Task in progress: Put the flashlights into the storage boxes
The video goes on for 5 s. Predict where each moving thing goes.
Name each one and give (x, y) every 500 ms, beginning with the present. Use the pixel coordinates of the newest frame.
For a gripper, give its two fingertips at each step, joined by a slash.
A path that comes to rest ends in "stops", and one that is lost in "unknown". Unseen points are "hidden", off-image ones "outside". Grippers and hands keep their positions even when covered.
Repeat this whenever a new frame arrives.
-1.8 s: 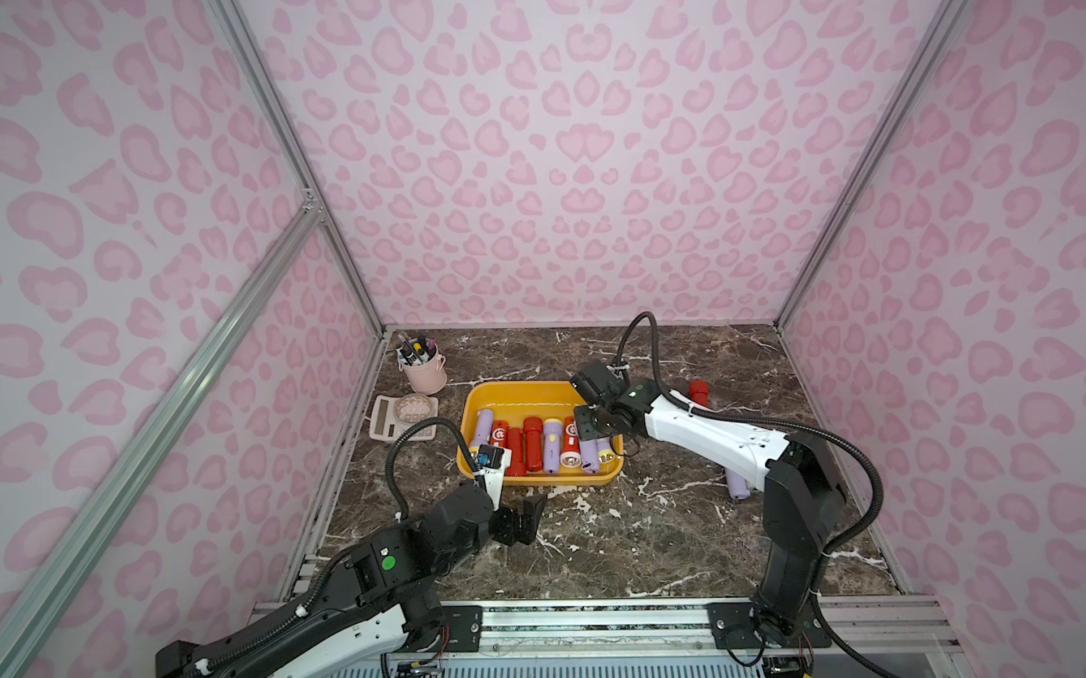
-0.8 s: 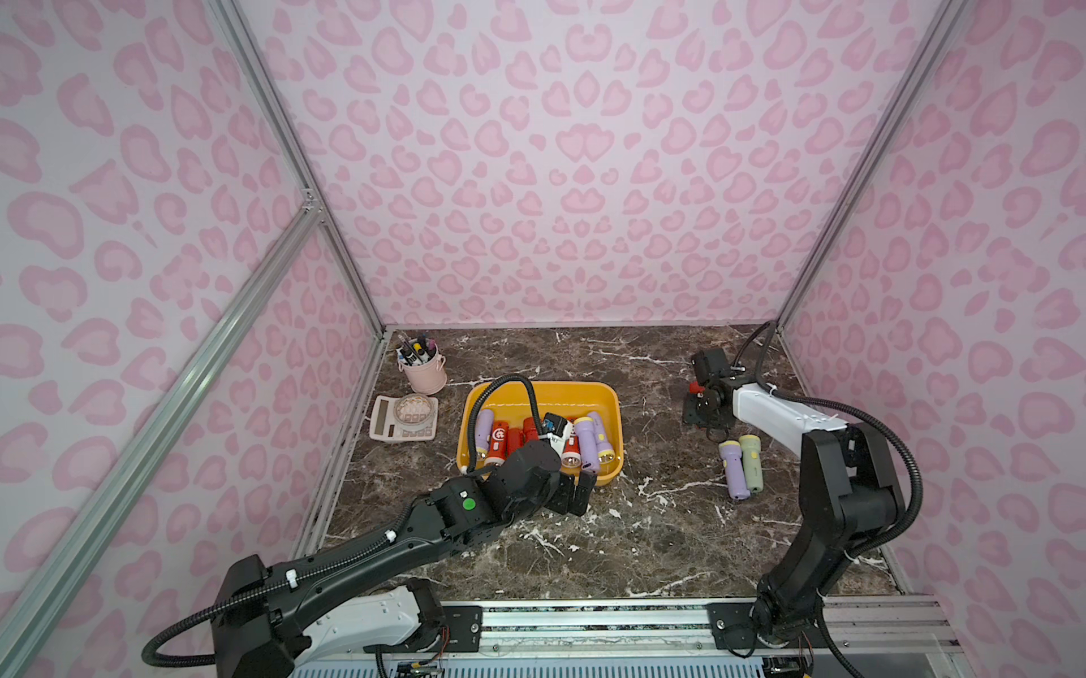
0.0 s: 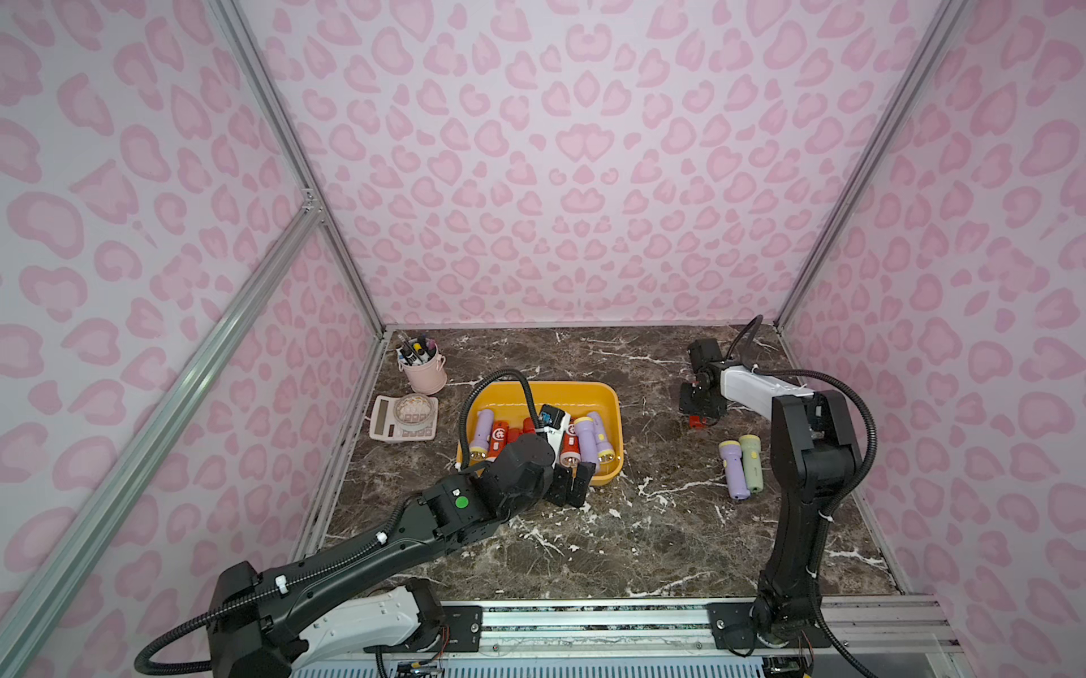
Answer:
red flashlight: (696, 403) (691, 403) (641, 403) (612, 427) (605, 436) stops
robot's left gripper: (550, 449)/(594, 467) (541, 450)/(585, 468) (507, 466)/(551, 480) (490, 476)/(534, 488) (490, 477)/(533, 490) (491, 478)/(535, 490) (497, 478)/(540, 491) (527, 471)/(569, 487) (569, 472)/(609, 492) (596, 462)/(635, 486) (596, 461)/(634, 486)
robot's right gripper: (686, 408)/(704, 411) (686, 410)/(701, 412) (634, 409)/(650, 408) (603, 432)/(619, 430) (596, 439)/(612, 437) (593, 441)/(613, 438) (627, 429)/(649, 427) (708, 461)/(732, 465) (721, 474)/(745, 480) (717, 472)/(740, 478) (709, 475)/(731, 480)

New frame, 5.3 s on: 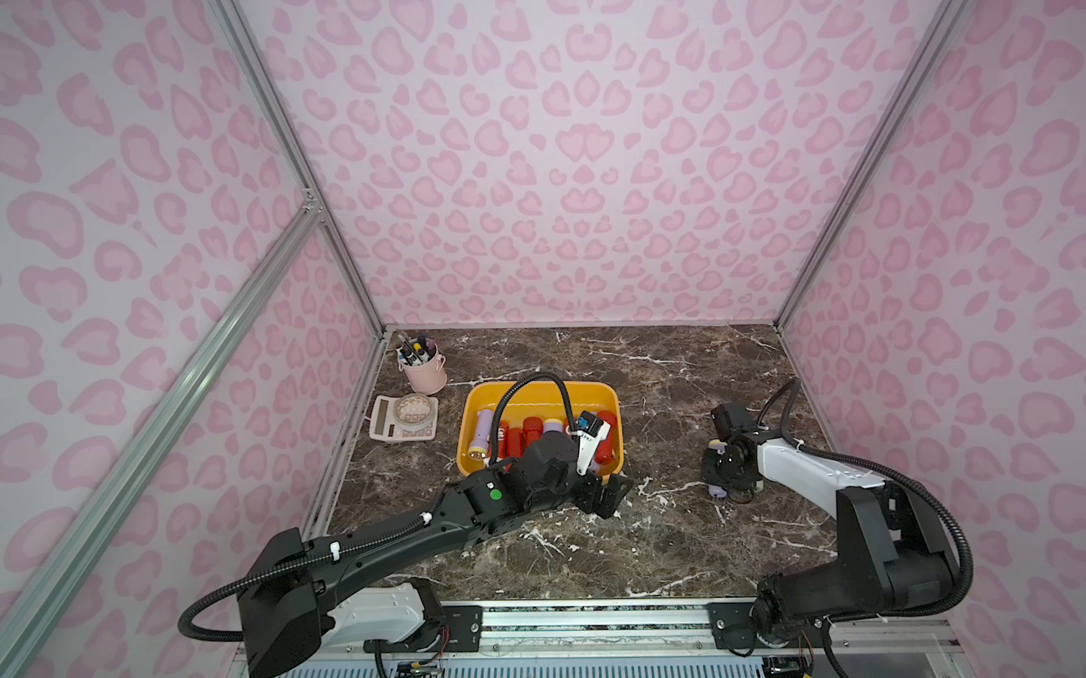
purple flashlight: (716, 470) (693, 448) (626, 426) (579, 427) (561, 435) stops
robot's left gripper: (593, 460)/(632, 485) (575, 461)/(614, 486) (529, 471)/(570, 492) (509, 476)/(550, 494) (508, 477)/(549, 494) (508, 477)/(550, 494) (520, 476)/(561, 494) (576, 468)/(615, 490) (637, 453)/(673, 481) (634, 452)/(670, 481) (623, 456)/(659, 484)
robot's right gripper: (707, 476)/(725, 480) (693, 456)/(709, 458) (620, 429)/(635, 428) (556, 429)/(571, 426) (556, 446)/(571, 443) (555, 445)/(577, 441) (623, 441)/(647, 439) (718, 468)/(748, 474) (745, 470)/(774, 481) (736, 467)/(763, 477) (737, 468)/(756, 475)

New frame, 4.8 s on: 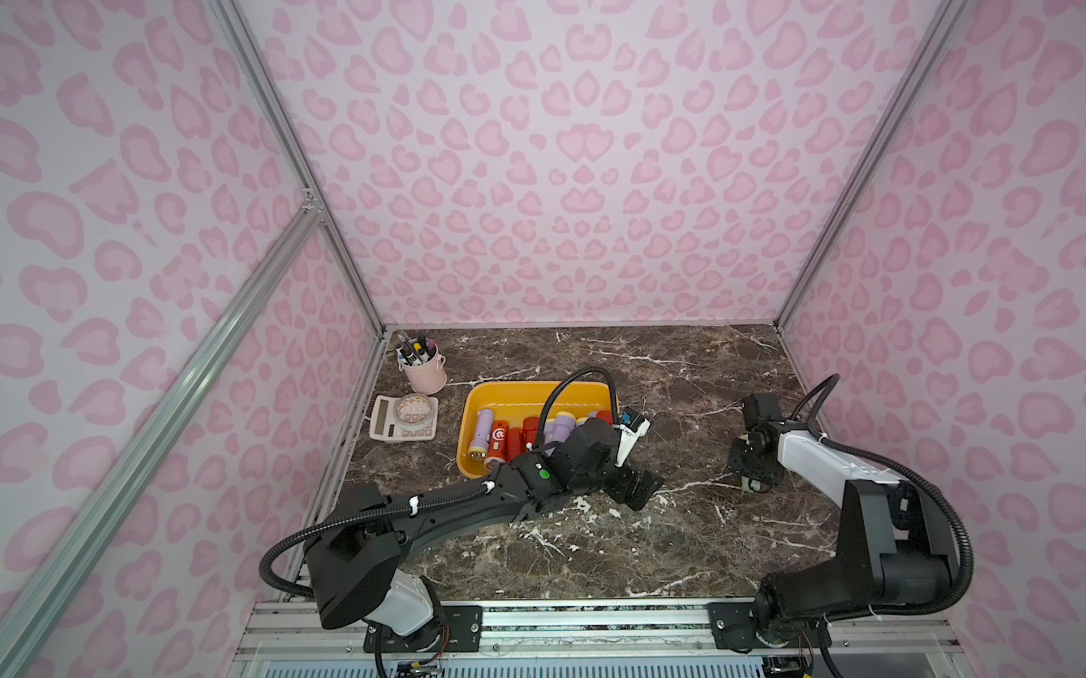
pale green flashlight: (747, 463) (738, 457) (697, 436) (600, 421) (537, 424) (538, 438) (541, 447) stops
robot's left gripper: (627, 454)/(663, 483) (615, 456)/(652, 485) (575, 462)/(615, 488) (523, 467)/(566, 485) (497, 471)/(541, 486) (494, 473)/(538, 487) (493, 473)/(537, 487) (493, 474)/(537, 488) (484, 464)/(531, 472) (449, 435)/(495, 433) (423, 412)/(467, 409)
robot's right gripper: (735, 467)/(760, 475) (736, 467)/(752, 472) (694, 439)/(710, 441) (597, 420)/(612, 419) (523, 426)/(537, 423) (533, 450)/(548, 447) (532, 446)/(552, 442) (537, 435)/(562, 429) (635, 436)/(681, 426) (691, 427)/(737, 431) (697, 412)/(741, 413)

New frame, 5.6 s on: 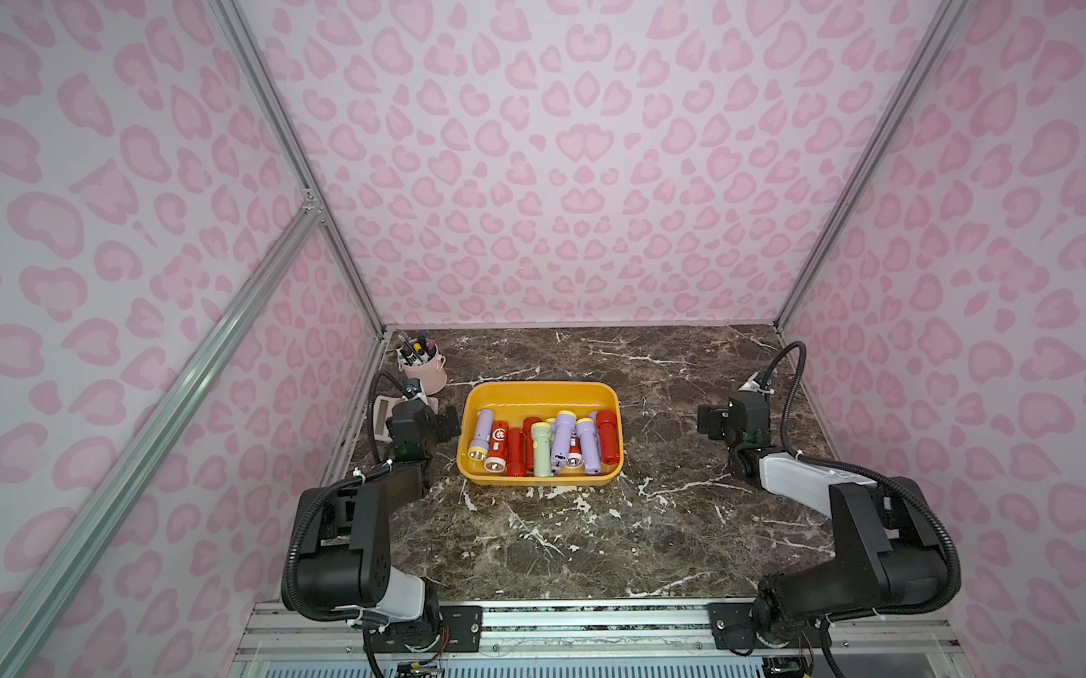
red flashlight: (608, 436) (608, 436) (608, 436) (608, 436) (608, 436) (608, 436) (635, 442) stops
purple flashlight: (562, 439) (562, 439) (562, 439) (562, 439) (562, 439) (562, 439) (589, 442) stops
pale green flashlight: (541, 449) (541, 449) (541, 449) (541, 449) (541, 449) (541, 449) (567, 451) stops
yellow storage box: (541, 432) (541, 432) (541, 432) (541, 432) (541, 432) (541, 432) (568, 436) stops
robot's left gripper: (410, 414)/(452, 407) (419, 401)/(455, 395) (422, 407)/(458, 401) (433, 409)/(471, 407) (449, 408)/(485, 408) (463, 416)/(496, 412) (495, 415)/(528, 413) (447, 404)/(486, 402) (424, 401)/(462, 397) (416, 423)/(454, 418) (412, 420)/(452, 413)

